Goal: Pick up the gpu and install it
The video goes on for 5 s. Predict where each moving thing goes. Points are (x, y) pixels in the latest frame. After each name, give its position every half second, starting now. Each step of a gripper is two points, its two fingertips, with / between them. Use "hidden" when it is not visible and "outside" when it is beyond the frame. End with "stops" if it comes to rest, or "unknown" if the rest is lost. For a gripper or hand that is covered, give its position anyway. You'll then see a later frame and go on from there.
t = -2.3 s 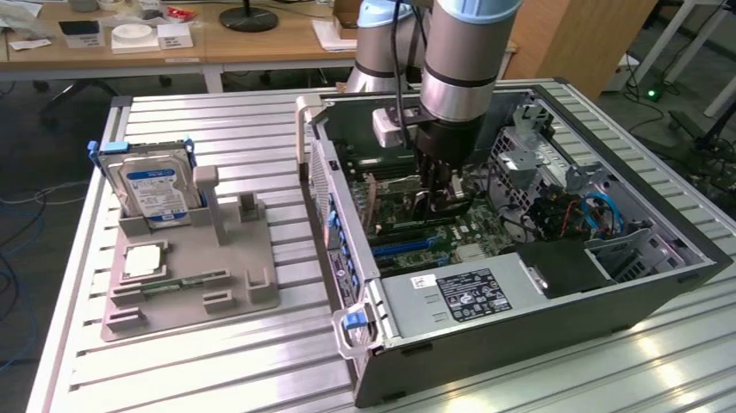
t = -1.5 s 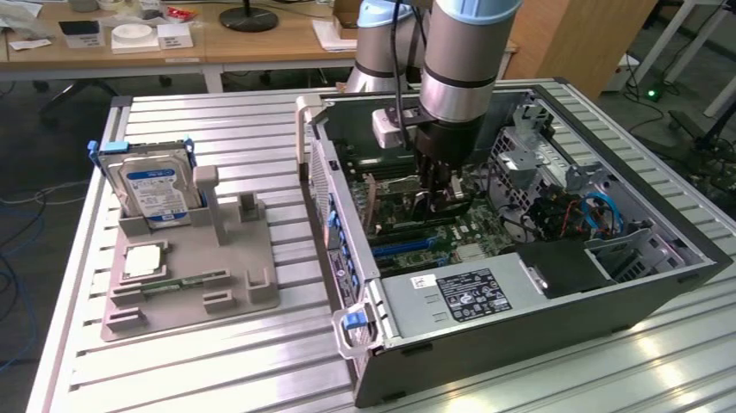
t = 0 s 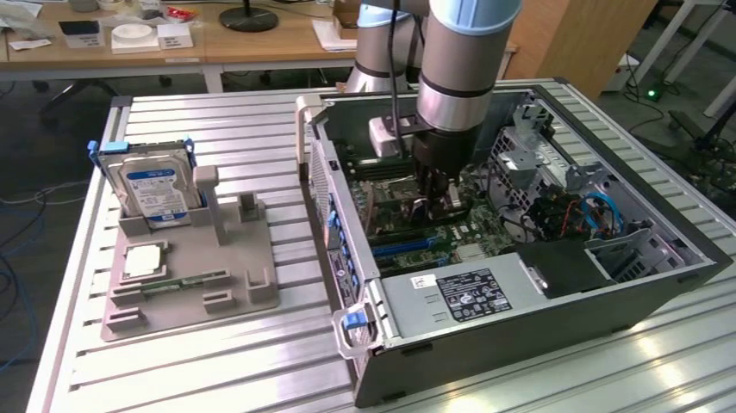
graphics card: (417, 219) (416, 222) (415, 225) (413, 227) (412, 229) (410, 231) (409, 232) stops
gripper: (424, 214)/(429, 224) (425, 217)/(429, 226) (424, 219)/(428, 229) (419, 222)/(423, 232) (418, 224)/(422, 234) (417, 226)/(421, 236) (416, 227)/(419, 237) stops

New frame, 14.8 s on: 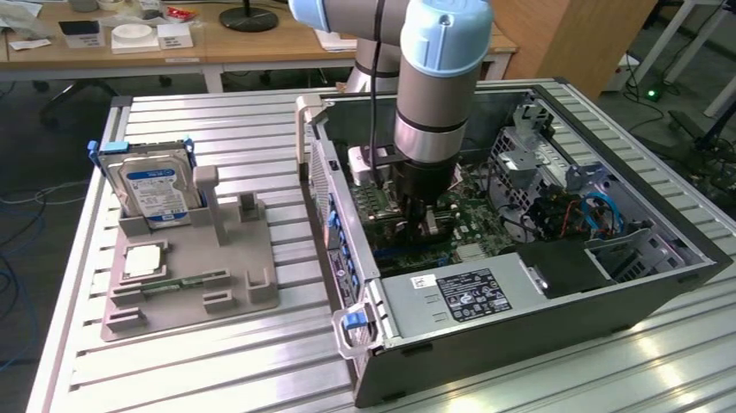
gripper: (408, 236)/(411, 245) (406, 239)/(410, 248) (406, 240)/(409, 250) (406, 240)/(409, 250) (406, 236)/(411, 249) (409, 228)/(414, 242) (411, 220)/(417, 234) (414, 213)/(419, 227) (414, 213)/(419, 226) (416, 219)/(417, 220) (417, 219)/(417, 219)

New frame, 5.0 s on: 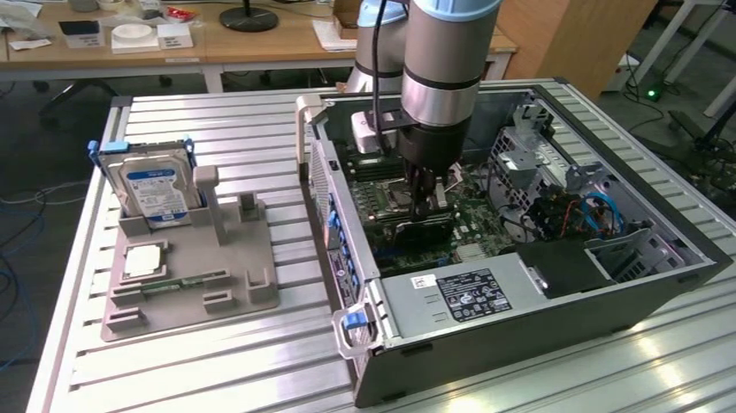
gripper: (417, 219)/(417, 219) (417, 219)/(417, 219) (417, 219)/(417, 219) (416, 218)/(416, 218) (413, 217)/(413, 217) (407, 218)/(407, 218) (404, 217)/(405, 217) (401, 215)/(401, 215) (396, 216)/(396, 216) (389, 217)/(389, 217) (383, 217)/(383, 217)

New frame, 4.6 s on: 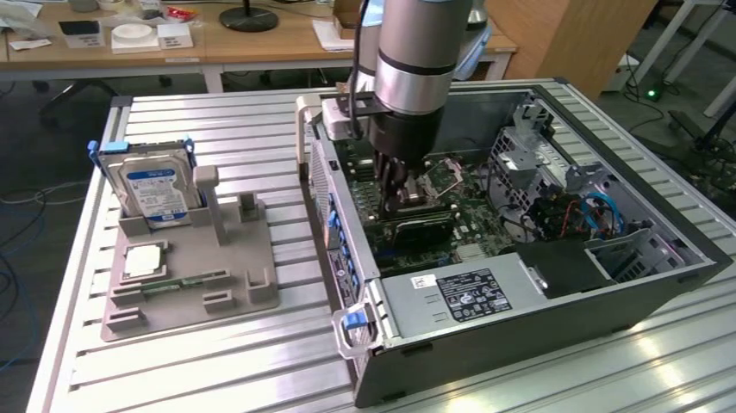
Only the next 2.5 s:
gripper: (388, 217)/(388, 217) (382, 217)/(382, 217) (381, 215)/(381, 215) (377, 215)/(377, 215) (370, 216)/(370, 216) (364, 217)/(364, 217)

